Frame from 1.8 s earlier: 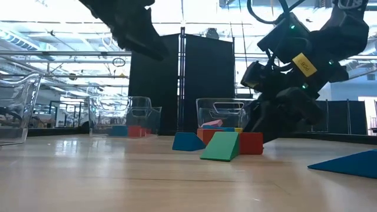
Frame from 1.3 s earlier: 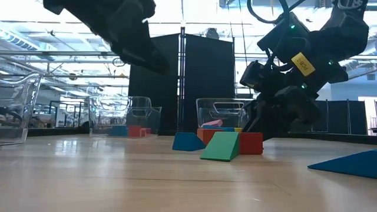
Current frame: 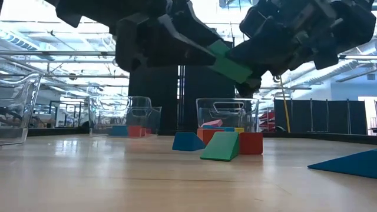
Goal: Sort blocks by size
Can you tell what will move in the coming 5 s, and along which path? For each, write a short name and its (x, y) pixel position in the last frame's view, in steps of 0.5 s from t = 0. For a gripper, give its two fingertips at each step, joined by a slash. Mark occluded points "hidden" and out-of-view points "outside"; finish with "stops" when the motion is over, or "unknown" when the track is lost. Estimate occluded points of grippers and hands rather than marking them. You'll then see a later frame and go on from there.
green wedge block: (229, 62) (228, 59) (227, 57) (227, 55) (214, 52) (181, 45) (96, 52) (15, 46) hidden hidden hidden
robot's left gripper: (222, 40)/(214, 58) (223, 38)/(215, 56) (224, 38)/(218, 54) (225, 36)/(219, 52) (223, 40)/(220, 48) (198, 31)/(198, 35) (103, 54)/(101, 50) outside (2, 28)/outside outside outside
robot's right gripper: (224, 58)/(217, 69) (224, 54)/(217, 65) (223, 51)/(216, 63) (222, 47)/(215, 59) (223, 47)/(216, 60) (220, 64)/(213, 82) (226, 111)/(225, 118) (223, 108)/(222, 115) (221, 104)/(220, 112) (207, 119)/(209, 122) (202, 121)/(205, 120)

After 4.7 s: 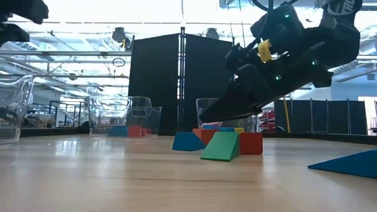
orange wedge block: (207, 137) (207, 137) (207, 137) (206, 137) (201, 121) (195, 87) (192, 64) (200, 31) (202, 28) (204, 24) (202, 31)
robot's left gripper: outside outside outside (38, 51)/(25, 44) (92, 27)/(87, 23) (135, 35)/(124, 44) (167, 57)/(159, 69) (201, 24)/(194, 35) (204, 19)/(198, 27) (206, 18)/(200, 25) (212, 4)/(197, 21)
robot's right gripper: (201, 117)/(203, 119) (205, 126)/(207, 122) (203, 129)/(208, 128) (190, 144)/(195, 140) (194, 137)/(196, 136) (181, 79)/(180, 86) (180, 52)/(177, 64) (188, 12)/(180, 28) (190, 2)/(182, 19) (190, 5)/(182, 22) (187, 10)/(180, 27)

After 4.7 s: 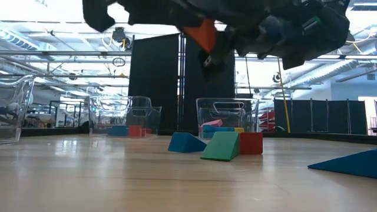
orange wedge block: (201, 31) (202, 32) (203, 33) (184, 19) (113, 19) (32, 33) hidden hidden hidden hidden hidden
robot's left gripper: (209, 8)/(200, 20) (212, 7)/(198, 22) (207, 19)/(200, 27) (193, 5)/(188, 9) (132, 15)/(126, 12) (25, 31)/(9, 19) outside outside outside outside outside
robot's right gripper: (188, 9)/(180, 26) (188, 9)/(180, 26) (189, 9)/(181, 26) outside/(177, 25) (192, 70)/(185, 89) (209, 77)/(198, 98) (231, 65)/(209, 88) (270, 60)/(229, 86) (236, 107)/(219, 110) (240, 133)/(222, 125) (243, 133)/(214, 123)

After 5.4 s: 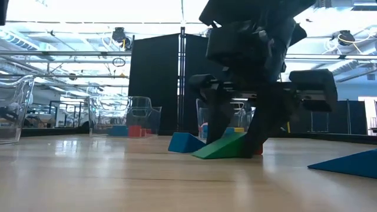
green wedge block: (226, 147) (227, 148) (206, 113) (184, 78) (168, 49) (162, 40) (160, 32) (162, 30) (166, 33) (122, 34) (65, 35)
robot's left gripper: outside (56, 20)/outside (110, 8)/outside (136, 29)/(113, 32) (166, 32)/(144, 42) (166, 34)/(150, 40) (169, 36)/(158, 40) (167, 37)/(163, 38) (168, 37)/(164, 38) (141, 35)/(137, 36) (76, 27)/(70, 26)
robot's right gripper: (244, 157)/(213, 148) (247, 157)/(232, 154) (260, 137)/(241, 140) (210, 92)/(195, 101) (183, 53)/(171, 66) (172, 46)/(162, 59) (170, 34)/(160, 48) (170, 31)/(159, 46) (169, 28)/(154, 51) (176, 52)/(161, 72) (180, 54)/(164, 75)

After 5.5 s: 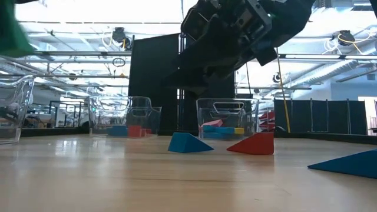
blue wedge block: (187, 143) (187, 143) (187, 143) (187, 143) (187, 143) (187, 143) (186, 143) (185, 144) (187, 144) (186, 112) (184, 81)
robot's left gripper: (9, 37)/(0, 35) outside outside outside outside (58, 20)/(48, 8) (110, 20)/(113, 10) (122, 43)/(128, 40) (124, 50)/(126, 48) (153, 66)/(141, 83) (168, 71)/(156, 92)
robot's right gripper: (174, 61)/(163, 80) (190, 78)/(178, 94) (223, 97)/(209, 109) (219, 126)/(206, 126) (200, 131)/(189, 130) (199, 150)/(188, 148) (201, 150)/(191, 148) (193, 158)/(183, 157) (187, 150)/(180, 150) (184, 109)/(175, 117) (179, 70)/(169, 84)

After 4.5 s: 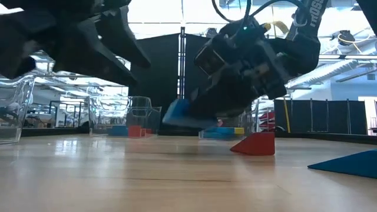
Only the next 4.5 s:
blue wedge block: (186, 115) (184, 81) (187, 74) (186, 69) (185, 66) (160, 49) (108, 35) hidden hidden hidden
robot's left gripper: (151, 66)/(138, 82) (167, 71)/(155, 93) (183, 62)/(174, 81) (188, 57)/(182, 72) (187, 59)/(183, 67) (164, 42)/(163, 43) (101, 35)/(96, 27) (14, 16)/outside outside outside
robot's right gripper: (184, 113)/(175, 120) (179, 71)/(169, 84) (177, 61)/(167, 76) (175, 55)/(166, 71) (175, 50)/(164, 68) (173, 93)/(166, 108) (190, 114)/(187, 117) (226, 99)/(222, 101) (264, 114)/(263, 117) (260, 104)/(265, 113)

